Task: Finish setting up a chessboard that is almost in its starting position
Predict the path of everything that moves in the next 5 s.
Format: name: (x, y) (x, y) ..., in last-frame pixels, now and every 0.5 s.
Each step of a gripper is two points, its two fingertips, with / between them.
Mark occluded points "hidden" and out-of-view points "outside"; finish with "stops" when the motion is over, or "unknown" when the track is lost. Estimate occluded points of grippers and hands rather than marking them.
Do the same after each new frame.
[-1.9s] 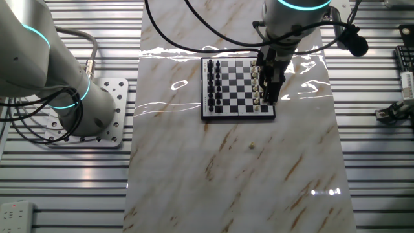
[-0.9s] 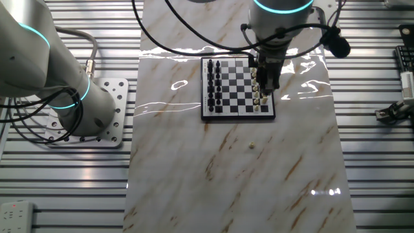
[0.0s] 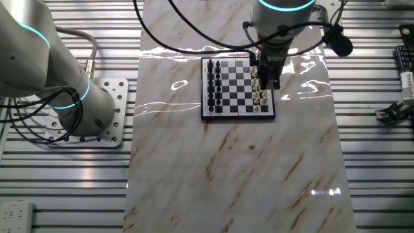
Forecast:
gripper: (265, 85)/(265, 85) (265, 85)/(265, 85) (265, 86)/(265, 86) (261, 111)/(261, 111) (250, 129)/(250, 129) (253, 135)/(253, 135) (255, 140)/(255, 140) stops

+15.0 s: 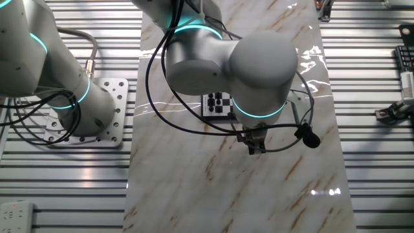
gripper: (252, 141)/(253, 147) (252, 141)/(253, 147) (253, 143)/(253, 145) (253, 143)/(253, 145) (253, 142)/(253, 144) (254, 142)/(254, 144) (260, 138)/(261, 140) (269, 132)/(270, 134) (272, 124)/(272, 127) (273, 120)/(273, 122) (272, 112)/(273, 114)

